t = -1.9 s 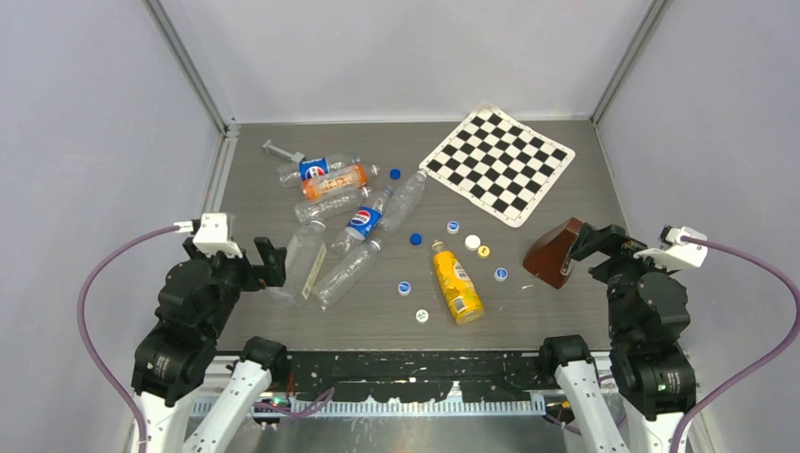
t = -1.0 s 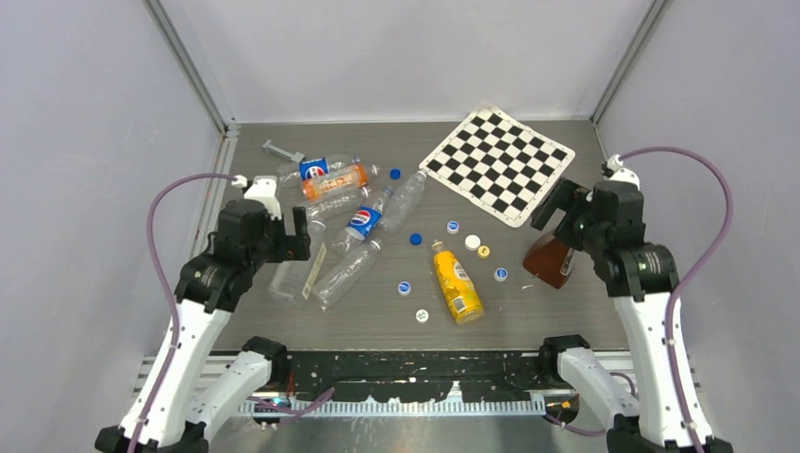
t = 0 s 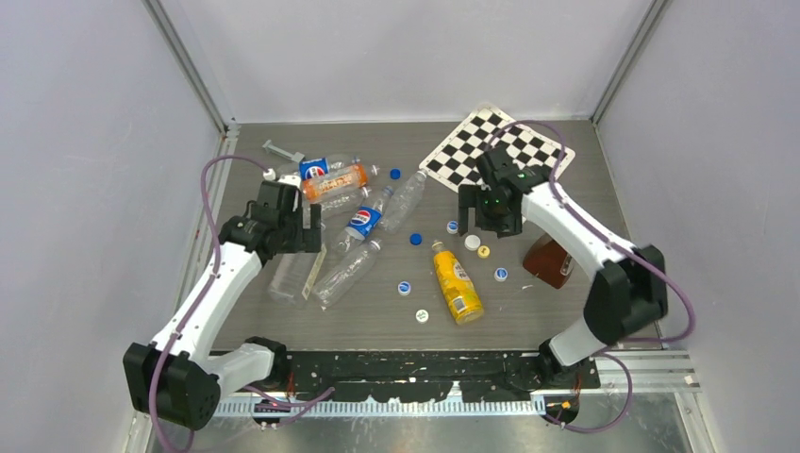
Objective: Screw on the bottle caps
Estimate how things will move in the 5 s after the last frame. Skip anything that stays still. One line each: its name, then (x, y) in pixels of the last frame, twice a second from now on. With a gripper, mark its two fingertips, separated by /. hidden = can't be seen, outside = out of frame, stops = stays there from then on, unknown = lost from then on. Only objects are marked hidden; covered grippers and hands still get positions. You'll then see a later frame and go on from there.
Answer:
square clear bottle with pale label: (299, 262) (299, 262) (299, 262) (299, 262) (299, 262) (299, 262) (299, 262) (297, 261) (302, 254) (331, 237) (371, 236)
large white cap: (472, 241) (472, 241) (472, 241) (472, 241) (472, 241) (472, 243) (470, 241) (467, 238) (465, 234) (463, 226) (450, 226)
slim clear unlabelled bottle: (346, 274) (346, 274) (346, 274) (346, 274) (346, 274) (346, 274) (346, 274) (346, 274) (347, 275) (355, 279) (372, 290)
robot's left gripper: (275, 243)/(314, 242) (274, 243)/(313, 243) (274, 242)/(313, 243) (274, 242)/(313, 243) (274, 242)/(313, 243) (275, 242)/(314, 244) (280, 249)/(317, 256) (281, 256)/(316, 264) (287, 252)/(318, 257) (312, 228)/(340, 244) (360, 217)/(371, 252)
robot's right gripper: (463, 233)/(499, 235) (461, 239)/(485, 238) (466, 239)/(487, 239) (465, 240)/(486, 241) (465, 242)/(485, 242) (466, 244)/(481, 244) (462, 238)/(477, 238) (460, 236)/(475, 236) (458, 235)/(472, 236) (458, 218)/(473, 217) (445, 224)/(459, 219)

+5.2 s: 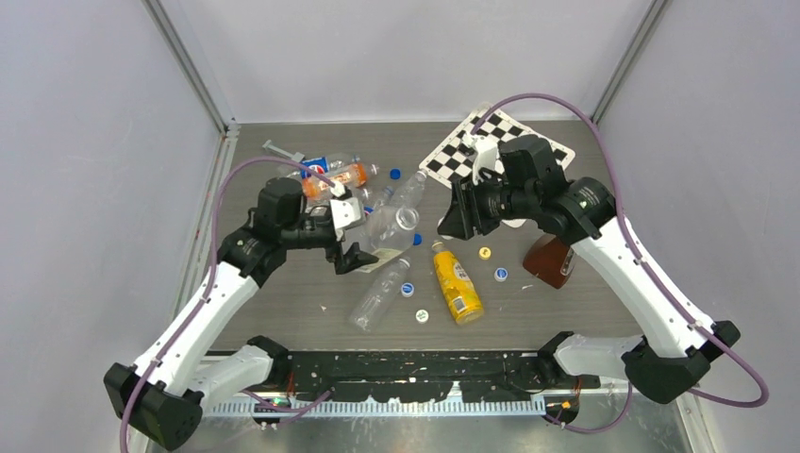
square clear bottle with pale label: (384, 238) (384, 257) (382, 264) (380, 266) (380, 268) (378, 272) (377, 272) (374, 263) (372, 247) (372, 228) (381, 230)
large white cap: (445, 228) (436, 231) (423, 239) (410, 249) (410, 251) (410, 256) (406, 254) (398, 242) (393, 225) (393, 205) (404, 206)
robot's left gripper: (370, 221)/(378, 257) (369, 239)/(375, 276) (366, 241)/(373, 277) (366, 247)/(371, 283) (366, 250)/(371, 286) (366, 254)/(371, 289) (363, 256)/(369, 291) (357, 248)/(369, 282) (351, 232)/(368, 263) (350, 217)/(370, 248) (357, 215)/(376, 245)
robot's right gripper: (441, 229)/(453, 222) (433, 239)/(439, 223) (420, 248)/(420, 230) (416, 255)/(414, 237) (414, 260)/(411, 241) (414, 264)/(410, 245) (410, 264)/(407, 246) (398, 251)/(401, 236) (388, 221)/(401, 218) (382, 205)/(406, 213) (406, 219)/(434, 200)

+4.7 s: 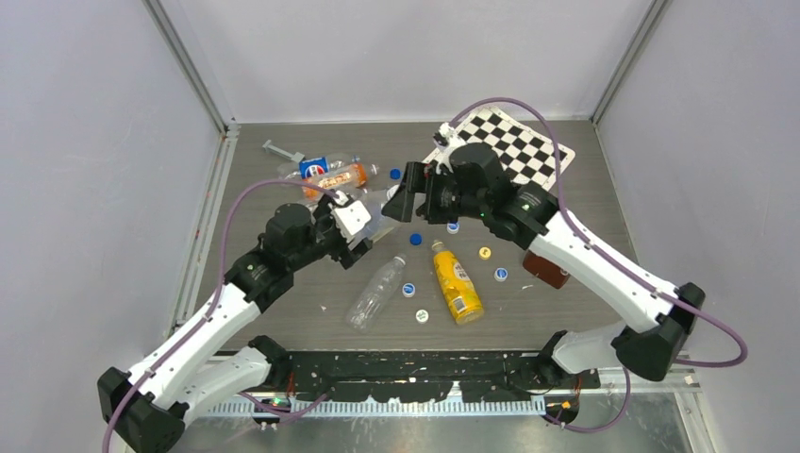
square clear bottle with pale label: (371, 218) (390, 241) (394, 249) (392, 247) (390, 244) (385, 243) (378, 240) (388, 244) (396, 257) stops
large white cap: (394, 195) (415, 218) (421, 226) (419, 224) (416, 221) (409, 221) (400, 223) (414, 230) (424, 245) (426, 250) (419, 245)
robot's left gripper: (350, 209)/(371, 239) (367, 228)/(381, 260) (376, 234)/(386, 268) (378, 236)/(387, 270) (378, 237)/(387, 271) (362, 228)/(378, 260) (351, 225)/(368, 257) (368, 229)/(381, 263) (378, 241)/(387, 276) stops
robot's right gripper: (385, 210)/(417, 211) (417, 236)/(436, 200) (427, 243)/(436, 206) (424, 240)/(428, 210) (420, 237)/(420, 220) (403, 222)/(413, 217) (393, 218)/(410, 223) (418, 238)/(431, 218) (429, 259)/(434, 225) (427, 263)/(428, 234) (422, 259)/(423, 241)

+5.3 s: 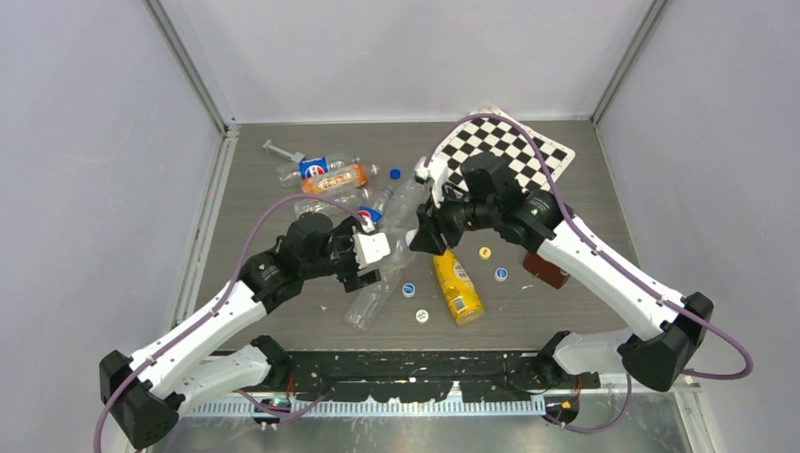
square clear bottle with pale label: (389, 253) (379, 229) (376, 216) (378, 216) (381, 218) (382, 218) (394, 209) (431, 194) (449, 183) (443, 177) (442, 176)
large white cap: (414, 239) (398, 215) (394, 197) (397, 193) (400, 194) (400, 194) (412, 178) (439, 161) (451, 150) (446, 148) (445, 148)
robot's left gripper: (368, 237)/(379, 271) (342, 217)/(361, 248) (344, 213)/(368, 241) (350, 214)/(375, 240) (357, 218)/(381, 244) (358, 218)/(382, 244) (350, 210)/(381, 237) (342, 206)/(375, 231) stops
robot's right gripper: (412, 244)/(420, 232) (394, 216)/(406, 223) (401, 197)/(427, 203) (406, 204)/(427, 200) (392, 196)/(411, 189) (391, 194)/(399, 192) (406, 170)/(420, 166) (449, 150)/(466, 146) (442, 149)/(458, 145) (436, 148)/(452, 144) (428, 154)/(459, 145)

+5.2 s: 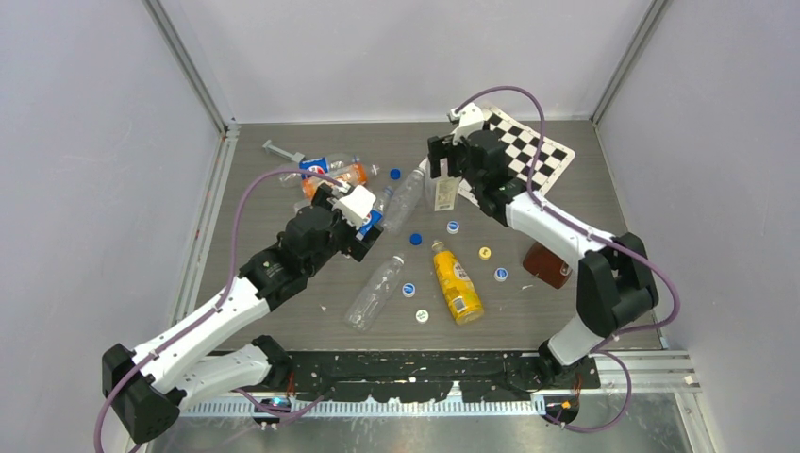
slim clear unlabelled bottle: (374, 293) (374, 293) (374, 293) (374, 293) (374, 293) (374, 293) (374, 292) (373, 291) (372, 290) (371, 285) (369, 269)
robot's left gripper: (338, 203)/(371, 228) (333, 211)/(371, 227) (335, 267)/(371, 276) (353, 277)/(387, 286) (358, 285)/(392, 297) (359, 290)/(389, 301) (365, 291)/(384, 298) (364, 290)/(381, 297) (357, 293)/(382, 304) (360, 291)/(381, 301) (357, 271)/(377, 281)
robot's right gripper: (430, 155)/(464, 145) (460, 166)/(498, 164) (465, 217)/(498, 222) (463, 234)/(497, 240) (470, 242)/(503, 246) (471, 253)/(503, 256) (481, 262)/(516, 267) (483, 265)/(517, 271) (487, 269)/(514, 275) (492, 272)/(512, 277) (495, 271)/(513, 276)

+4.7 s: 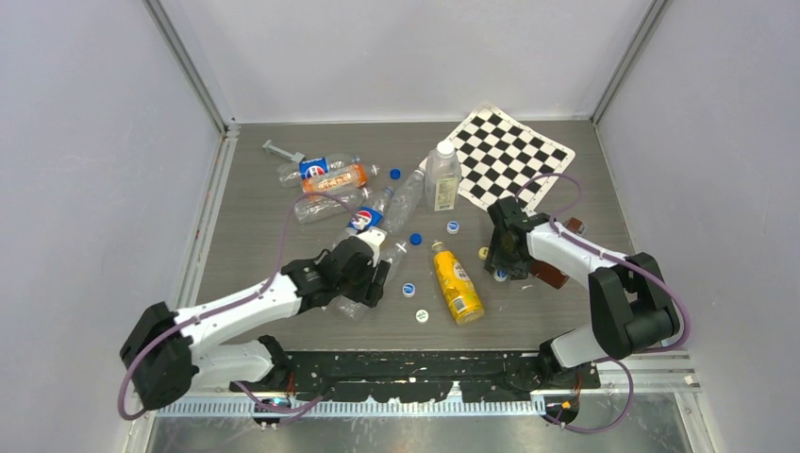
slim clear unlabelled bottle: (371, 280) (367, 259) (363, 251) (393, 247) (399, 252) (397, 255) (396, 258) (397, 263) (397, 265) (394, 253) (392, 242)
small blue and white cap: (500, 274) (500, 274) (501, 275) hidden hidden hidden (430, 244) (428, 250) (425, 248) (422, 236) (419, 226)
robot's left gripper: (360, 283)/(381, 292) (354, 268)/(373, 279) (353, 260)/(372, 272) (376, 246)/(391, 266) (383, 245)/(393, 268) (386, 248)/(394, 271) (386, 249)/(395, 272) (388, 256)/(396, 279) (390, 268)/(397, 289) (381, 251)/(392, 271) (376, 245)/(387, 264)
robot's right gripper: (494, 271)/(513, 277) (495, 272)/(511, 276) (497, 272)/(509, 275) (477, 237)/(489, 237) (447, 236)/(455, 230) (431, 240)/(437, 231) (430, 246)/(434, 237) (430, 251)/(434, 242) (427, 254)/(430, 244) (420, 236)/(427, 231) (416, 226)/(424, 231)

